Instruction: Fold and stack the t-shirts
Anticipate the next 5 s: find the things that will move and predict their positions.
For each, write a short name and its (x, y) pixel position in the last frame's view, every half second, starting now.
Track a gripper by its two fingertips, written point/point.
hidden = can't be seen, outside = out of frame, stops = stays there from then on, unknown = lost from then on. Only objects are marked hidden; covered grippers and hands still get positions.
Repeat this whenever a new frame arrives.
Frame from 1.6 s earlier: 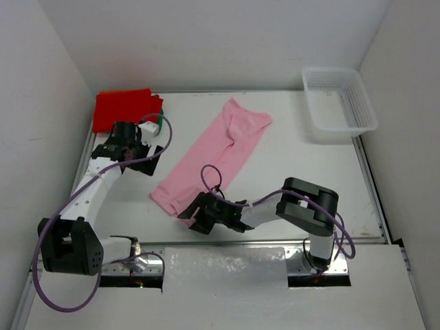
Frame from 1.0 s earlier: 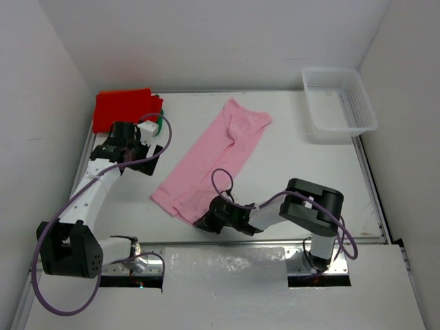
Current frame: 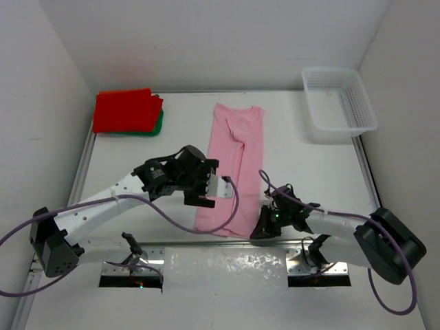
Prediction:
pink t-shirt: (234, 173) (234, 173) (235, 173) (235, 171) (236, 160) (238, 145) (240, 141) stops
robot's left gripper: (209, 172)/(205, 198) (205, 210)/(188, 227) (205, 229)/(195, 237) (206, 231)/(205, 232) (217, 186)/(217, 188) (219, 141)/(219, 142) (221, 134)/(221, 135) (219, 126)/(222, 135) (208, 101)/(216, 111) (210, 161)/(218, 168) (213, 162)/(219, 166)
robot's right gripper: (252, 237)/(252, 237) (256, 236)/(264, 236) (253, 232)/(262, 233) (254, 232)/(254, 233) (255, 190)/(255, 190) (260, 145)/(261, 145) (262, 140)/(263, 140) (264, 137)/(266, 139) (272, 122)/(276, 123) (243, 130)/(244, 130) (225, 144)/(226, 144)

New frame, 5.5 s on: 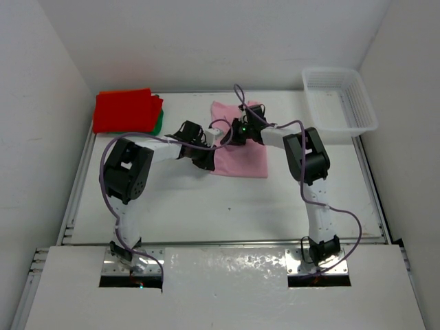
pink t-shirt: (239, 141) (236, 142) (235, 143) (235, 143) (235, 143) (236, 143) (235, 150) (234, 162) (232, 175) (228, 179) (229, 157)
robot's left gripper: (215, 169)/(215, 170) (212, 172)/(213, 172) (203, 155)/(212, 164) (213, 158)/(211, 174) (218, 167)/(212, 184) (215, 168)/(213, 178) (210, 174)/(210, 175) (204, 177)/(204, 179) (203, 202)/(202, 203) (201, 168)/(202, 170) (204, 137)/(205, 138)
robot's right gripper: (223, 142)/(223, 142) (229, 128)/(229, 128) (226, 105)/(231, 106) (260, 138)/(272, 141) (257, 172)/(268, 177) (255, 172)/(265, 177) (257, 178)/(258, 178) (261, 185)/(261, 185) (261, 200)/(262, 200) (261, 177)/(262, 177) (260, 154)/(260, 154)

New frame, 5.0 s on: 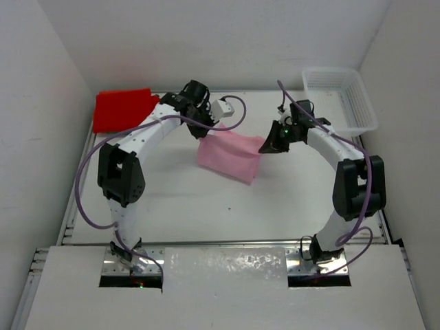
pink t-shirt: (230, 155) (235, 149) (230, 162) (228, 187) (223, 183) (224, 178) (226, 174) (226, 173) (227, 172) stops
robot's left gripper: (205, 136)/(206, 137) (209, 135)/(210, 136) (205, 176)/(206, 178) (196, 185)/(197, 186) (194, 158)/(195, 159) (204, 145)/(205, 146) (203, 138)/(208, 144) (198, 130)/(204, 135) (200, 173)/(206, 177) (193, 169)/(200, 172) (187, 173)/(205, 173)
robot's right gripper: (261, 151)/(261, 151) (263, 149)/(264, 149) (259, 179)/(260, 179) (263, 192)/(263, 192) (259, 166)/(259, 166) (260, 157)/(261, 157) (261, 145)/(267, 148) (251, 145)/(252, 146) (249, 181)/(250, 181) (257, 160)/(260, 160) (252, 170)/(269, 172)

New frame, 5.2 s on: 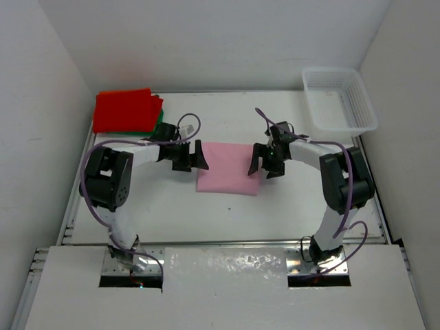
pink t-shirt: (228, 168) (230, 170) (223, 171) (202, 160) (179, 140) (172, 123) (143, 106) (129, 107) (122, 114) stops
robot's left gripper: (192, 171)/(209, 169) (207, 176)/(218, 172) (210, 180)/(211, 179) (184, 165)/(186, 165) (163, 134)/(165, 135) (160, 113)/(161, 114) (139, 91)/(140, 92) (116, 117)/(117, 117) (104, 124)/(108, 124) (78, 123)/(94, 121) (73, 96)/(88, 92)
robot's right gripper: (250, 173)/(267, 177) (242, 172)/(255, 177) (240, 171)/(253, 177) (259, 175)/(275, 179) (260, 176)/(277, 181) (262, 176)/(279, 180) (267, 177)/(285, 181) (268, 174)/(286, 178) (267, 172)/(285, 175) (266, 170)/(284, 174) (265, 157)/(283, 160)

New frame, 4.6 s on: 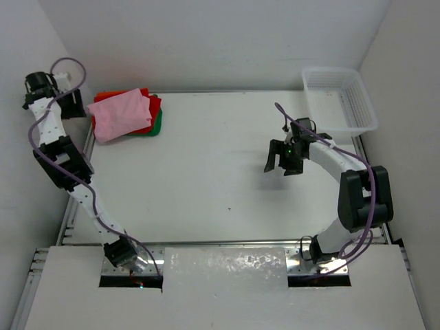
robot's left gripper: (71, 116)/(86, 115) (83, 104)/(96, 99) (97, 109)/(104, 106) (97, 104)/(105, 103) (77, 98)/(93, 98) (103, 67)/(109, 67) (104, 105)/(107, 104) (92, 113)/(95, 112) (80, 120)/(87, 119) (67, 95)/(77, 95) (102, 189)/(111, 190)
robot's right gripper: (266, 170)/(284, 174) (265, 155)/(283, 158) (267, 158)/(286, 161) (267, 160)/(285, 163) (265, 161)/(283, 165) (264, 160)/(281, 164) (264, 162)/(282, 166) (264, 162)/(282, 166) (265, 162)/(282, 166) (268, 164)/(287, 167) (275, 183)/(295, 184)

